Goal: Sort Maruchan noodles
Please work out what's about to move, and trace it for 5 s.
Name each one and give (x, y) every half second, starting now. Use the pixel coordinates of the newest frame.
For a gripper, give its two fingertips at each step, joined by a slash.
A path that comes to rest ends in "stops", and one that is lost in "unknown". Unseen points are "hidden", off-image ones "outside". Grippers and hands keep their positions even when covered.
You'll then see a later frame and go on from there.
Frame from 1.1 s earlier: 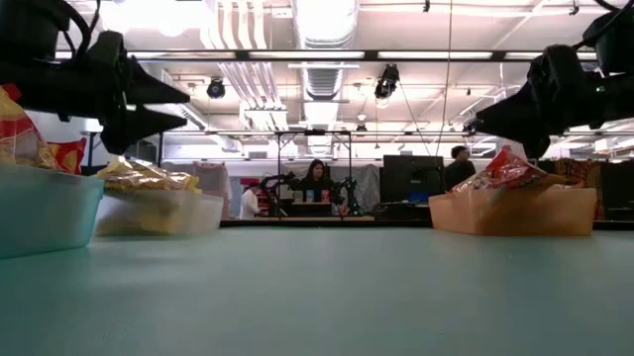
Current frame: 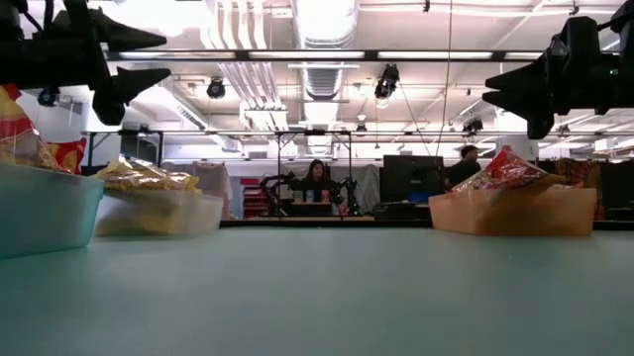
robot's left gripper: (173, 68)/(167, 40) (165, 57)/(157, 28) (167, 59)/(159, 31) (170, 63)/(163, 35) stops

